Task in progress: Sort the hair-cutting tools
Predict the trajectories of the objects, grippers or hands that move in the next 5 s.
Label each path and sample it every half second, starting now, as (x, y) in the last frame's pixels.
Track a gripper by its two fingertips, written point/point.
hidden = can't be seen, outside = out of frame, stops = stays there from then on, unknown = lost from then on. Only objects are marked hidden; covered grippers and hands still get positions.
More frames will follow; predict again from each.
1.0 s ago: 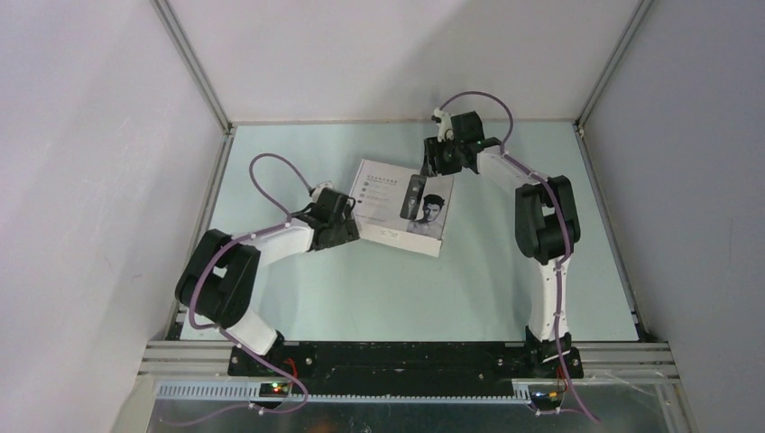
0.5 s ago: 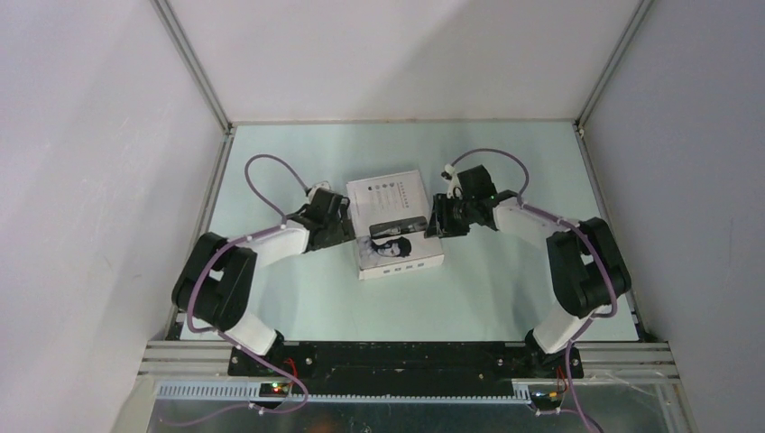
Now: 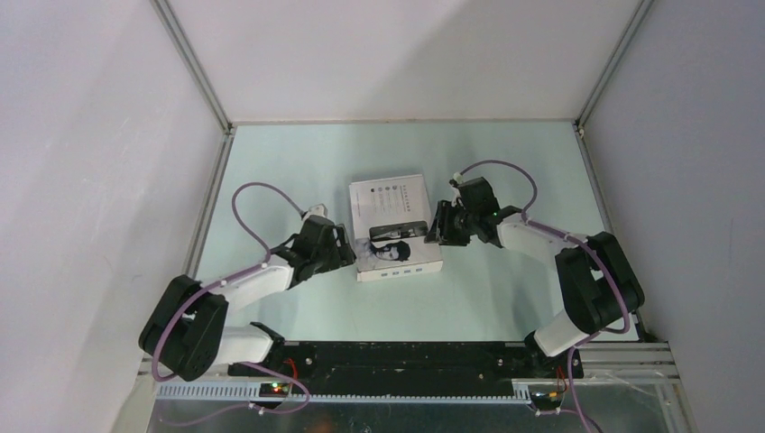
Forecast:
white hair clipper box: (396, 227) (401, 234) (405, 238) stops
robot's left gripper: (331, 263)/(355, 256) (341, 263)/(362, 254) (341, 277)/(362, 268) (336, 290)/(357, 283) (345, 290)/(365, 283) (337, 284)/(357, 276) (331, 234)/(350, 226) (340, 216)/(359, 208) (343, 215)/(362, 207) (344, 215)/(363, 207) (336, 238)/(356, 230)
robot's right gripper: (426, 241)/(437, 242) (431, 247)/(442, 251) (435, 255)/(446, 259) (435, 257)/(447, 262) (436, 258)/(448, 263) (444, 253)/(456, 258) (439, 206)/(452, 211) (435, 203)/(446, 208) (431, 202)/(442, 207) (436, 201)/(447, 206) (444, 206)/(456, 211)

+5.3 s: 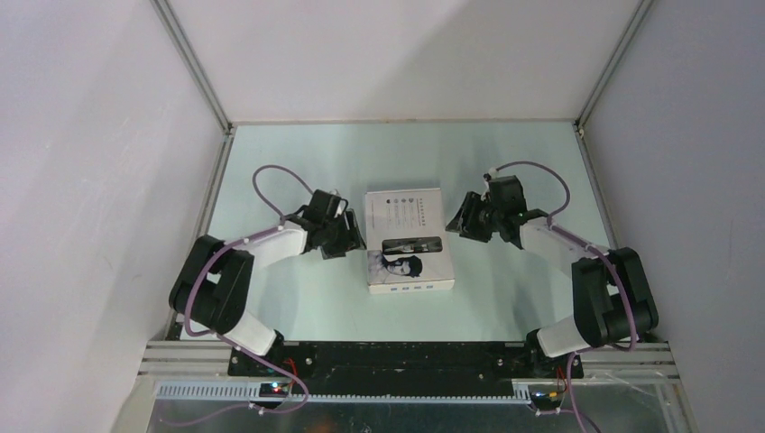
robot's left gripper: (345, 253)/(365, 246) (351, 258)/(371, 252) (339, 212)/(357, 204) (347, 213)/(364, 206) (345, 218)/(364, 210) (348, 273)/(369, 268) (356, 274)/(376, 269) (331, 262)/(356, 256) (267, 246)/(301, 233) (176, 246)/(214, 227) (139, 265)/(177, 241)
robot's right gripper: (447, 228)/(459, 233) (442, 236)/(454, 241) (449, 198)/(461, 203) (438, 195)/(449, 200) (438, 192)/(450, 197) (454, 237)/(467, 243) (447, 255)/(461, 260) (460, 248)/(475, 253) (498, 228)/(523, 237) (560, 213)/(597, 228) (587, 218)/(627, 236)

